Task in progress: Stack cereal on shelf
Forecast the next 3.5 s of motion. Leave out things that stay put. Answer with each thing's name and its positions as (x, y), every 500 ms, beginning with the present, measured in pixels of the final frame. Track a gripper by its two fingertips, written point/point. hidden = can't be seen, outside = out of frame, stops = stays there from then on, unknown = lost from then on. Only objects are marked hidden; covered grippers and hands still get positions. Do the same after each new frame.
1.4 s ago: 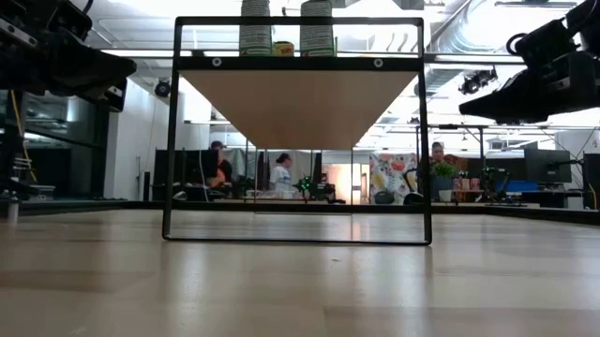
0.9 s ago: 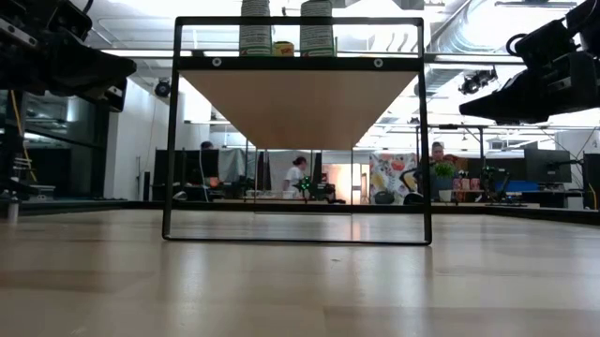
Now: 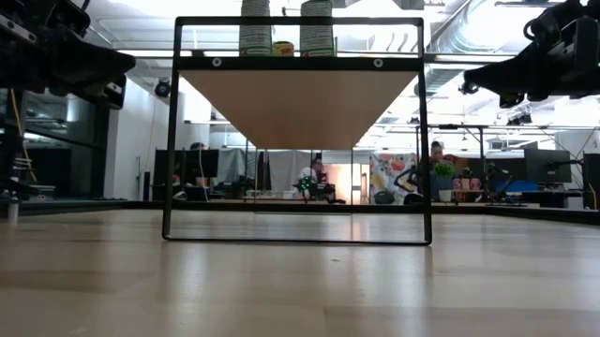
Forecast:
robot's left gripper: (133, 64)/(133, 64) (144, 70)/(144, 70) stops

